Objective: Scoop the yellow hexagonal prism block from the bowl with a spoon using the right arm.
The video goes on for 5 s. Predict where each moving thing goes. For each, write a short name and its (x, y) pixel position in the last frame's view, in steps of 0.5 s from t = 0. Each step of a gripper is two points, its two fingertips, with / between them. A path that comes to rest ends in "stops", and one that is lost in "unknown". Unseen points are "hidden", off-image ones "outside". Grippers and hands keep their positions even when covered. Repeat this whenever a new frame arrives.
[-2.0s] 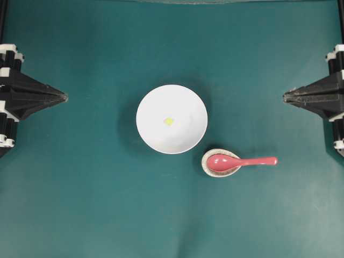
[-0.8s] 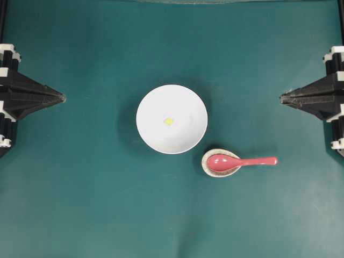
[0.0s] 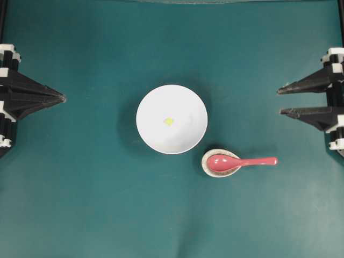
red spoon: (240, 162) (240, 162) (240, 162) (240, 162) (240, 162) (240, 162) (240, 162) (239, 164) (238, 162) (228, 154) (216, 138)
robot's right gripper: (286, 120)/(283, 82) (262, 127)/(261, 94) (249, 153)/(246, 122) (254, 169)/(250, 139) (253, 176)/(250, 147) (253, 175)/(251, 147) (253, 176)/(251, 148) (251, 171)/(250, 154) (252, 170)/(250, 151) (241, 163)/(240, 143) (227, 145)/(226, 125)

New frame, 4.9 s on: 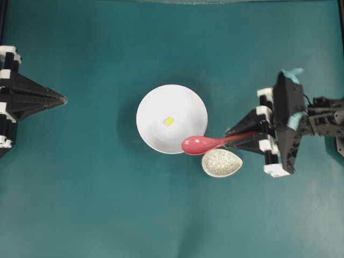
red spoon: (217, 143) (210, 117) (203, 117) (198, 115) (196, 116) (191, 120) (184, 119) (178, 115) (173, 114) (173, 114) (171, 117)
yellow hexagonal block: (169, 121) (169, 121) (169, 121) (169, 121) (169, 121) (168, 121) (163, 118) (156, 114) (152, 112) (150, 111) hidden
robot's right gripper: (229, 150)/(228, 130) (223, 121)/(224, 102) (212, 121)/(213, 103) (204, 118)/(206, 101) (204, 122)/(206, 105) (196, 125)/(198, 108) (187, 122)/(190, 106) (180, 119)/(183, 102) (178, 117)/(181, 101) (179, 118)/(182, 102) (179, 122)/(182, 106)

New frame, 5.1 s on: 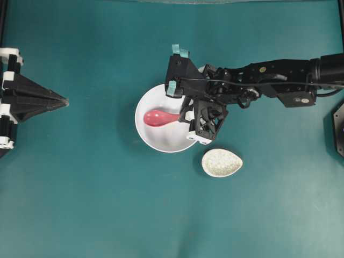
red spoon: (170, 118) (174, 118) (180, 115) (193, 120) (200, 120) (196, 119) (192, 118) (188, 118) (180, 118) (173, 117) (167, 116)
yellow hexagonal block: hidden hidden (171, 121) hidden (171, 121) (171, 121) (171, 121) (170, 121) (160, 121) (153, 119) (147, 118)
robot's right gripper: (179, 123)/(182, 107) (182, 124)/(184, 107) (192, 121)/(195, 103) (209, 130)/(215, 114) (213, 125)/(220, 108) (208, 123)/(215, 106) (203, 122)/(210, 106) (198, 123)/(205, 107) (188, 122)/(194, 106) (179, 121)/(185, 104) (173, 119)/(179, 103)

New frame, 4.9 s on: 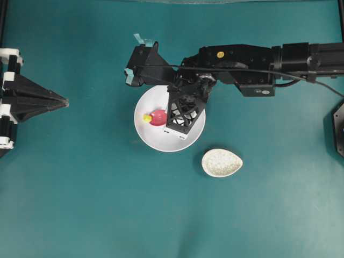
red spoon: (168, 116) (164, 115) (165, 116) (165, 116) (163, 115) (162, 114) (164, 114) (168, 113) (172, 114) (180, 112) (190, 106)
yellow hexagonal block: (147, 118) (143, 117) (145, 116) (148, 115) (145, 114) (144, 114) (145, 113) (149, 111) (153, 113) (160, 111) (168, 105)
robot's right gripper: (174, 120)/(180, 104) (170, 119)/(176, 103) (171, 120)/(177, 104) (172, 120)/(178, 104) (168, 118)/(175, 103) (168, 119)/(174, 103) (170, 119)/(176, 103) (177, 118)/(183, 102) (179, 121)/(184, 105) (188, 120)/(192, 103) (205, 113)/(208, 95)

